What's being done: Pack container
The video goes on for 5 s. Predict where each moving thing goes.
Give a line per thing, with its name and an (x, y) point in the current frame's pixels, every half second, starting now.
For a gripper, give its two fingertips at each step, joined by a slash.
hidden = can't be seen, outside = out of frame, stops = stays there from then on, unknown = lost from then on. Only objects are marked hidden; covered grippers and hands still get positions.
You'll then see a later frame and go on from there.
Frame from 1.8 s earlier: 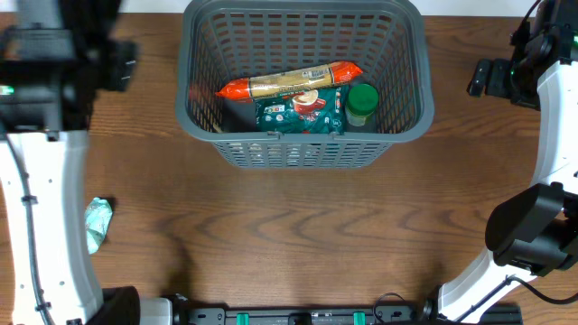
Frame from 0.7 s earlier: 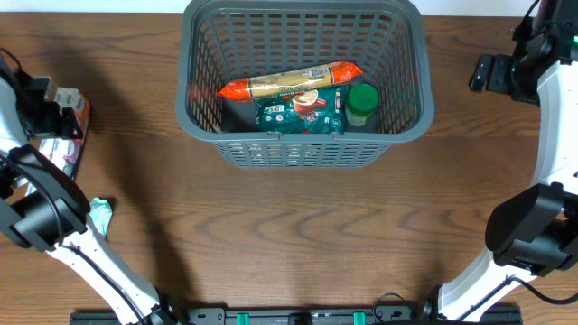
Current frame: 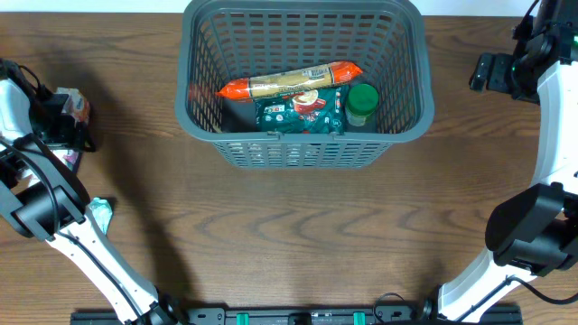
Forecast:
multicolored tissue multipack: (58, 150) (57, 152) (56, 151) (70, 74) (235, 43) (270, 73) (289, 94) (287, 98) stops
left gripper: (33, 134)/(93, 147) (34, 137)/(87, 150) (36, 139)/(81, 149) (43, 63)/(94, 65) (213, 25)/(237, 72) (258, 55)/(274, 94) (283, 74)/(295, 109) (217, 67)/(248, 105) (102, 82)/(163, 116) (51, 151)/(121, 165) (72, 210)/(143, 219)

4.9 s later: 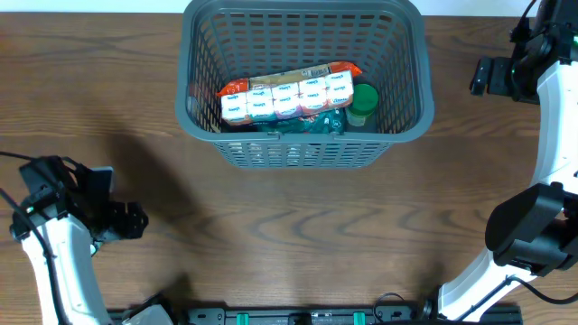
multicolored tissue multipack: (287, 98) (287, 98) (287, 98) (287, 98) (287, 98) (287, 98) (287, 98) (287, 98) (288, 103) (289, 112) (290, 115)
small mint-green packet: (93, 227) (93, 227) (93, 227) (95, 226) (99, 224) (96, 160) (146, 105) (280, 89) (361, 87) (361, 102) (350, 104)
left gripper: (72, 209)/(144, 218) (71, 212)/(137, 223) (69, 214)/(130, 227) (72, 215)/(123, 228) (81, 216)/(115, 223) (79, 157)/(111, 162) (133, 103)/(156, 113) (276, 79)/(275, 101) (363, 73)/(348, 103) (361, 81)/(344, 115) (301, 42)/(296, 79)
right gripper: (473, 90)/(539, 103) (473, 91)/(539, 104) (472, 92)/(538, 106) (471, 93)/(538, 107) (471, 94)/(538, 107) (471, 94)/(538, 108) (478, 95)/(544, 114) (496, 97)/(558, 130) (506, 97)/(567, 139) (505, 97)/(567, 139) (499, 88)/(563, 126)

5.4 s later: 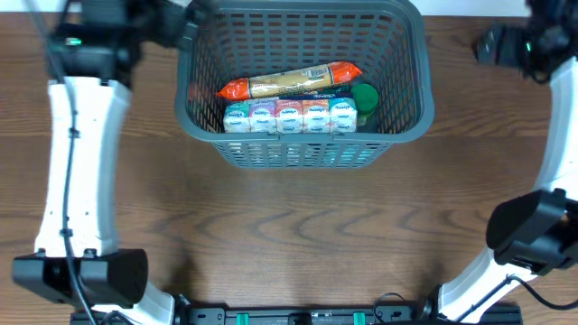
left gripper: (149, 0)/(208, 18) (50, 23)/(132, 25) (45, 97)/(134, 97) (81, 172)/(170, 170) (90, 178)/(176, 177) (90, 178)/(176, 177) (90, 178)/(176, 177) (90, 178)/(176, 177) (90, 178)/(176, 177) (98, 178)/(183, 181) (107, 178)/(192, 185)
right gripper: (477, 50)/(545, 72) (490, 27)/(569, 41) (506, 47)/(576, 63) (446, 132)/(533, 140) (435, 167)/(517, 179) (427, 195)/(506, 203) (415, 212)/(491, 217) (395, 187)/(461, 181) (394, 181)/(457, 175) stops

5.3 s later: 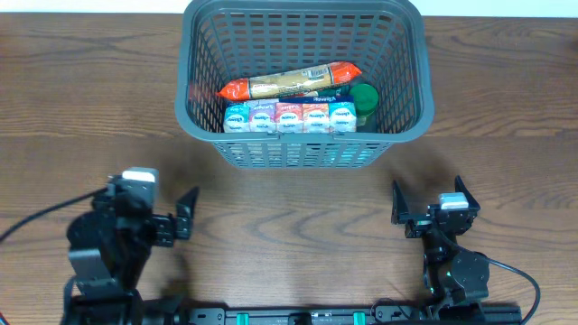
left gripper: (112, 178)/(197, 188) (136, 176)/(210, 189) (160, 175)/(223, 190) stops

